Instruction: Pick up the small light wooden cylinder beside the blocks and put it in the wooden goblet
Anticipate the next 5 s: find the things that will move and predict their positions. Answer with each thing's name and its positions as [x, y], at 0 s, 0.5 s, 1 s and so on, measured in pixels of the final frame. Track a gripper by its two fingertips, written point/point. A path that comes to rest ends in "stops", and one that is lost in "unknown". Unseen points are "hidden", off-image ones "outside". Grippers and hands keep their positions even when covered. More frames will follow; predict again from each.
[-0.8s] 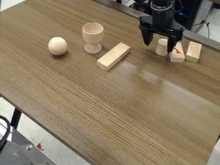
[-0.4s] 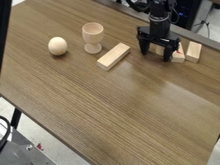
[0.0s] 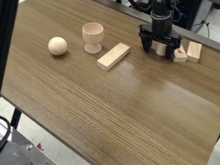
small light wooden cylinder: [162, 48] [163, 47] [155, 45] [140, 28] [122, 18] [108, 16] [102, 16] [96, 17] [94, 18] [92, 19] [89, 20]
black robot gripper: [147, 52]/[168, 59] [153, 50]/[170, 55] [147, 48]/[163, 53] [131, 32]/[147, 34] [114, 23]/[131, 24] [100, 22]/[117, 21] [94, 23]/[111, 21] [89, 25]/[105, 23] [87, 25]/[103, 24] [84, 26]/[101, 25] [82, 28]/[99, 26]

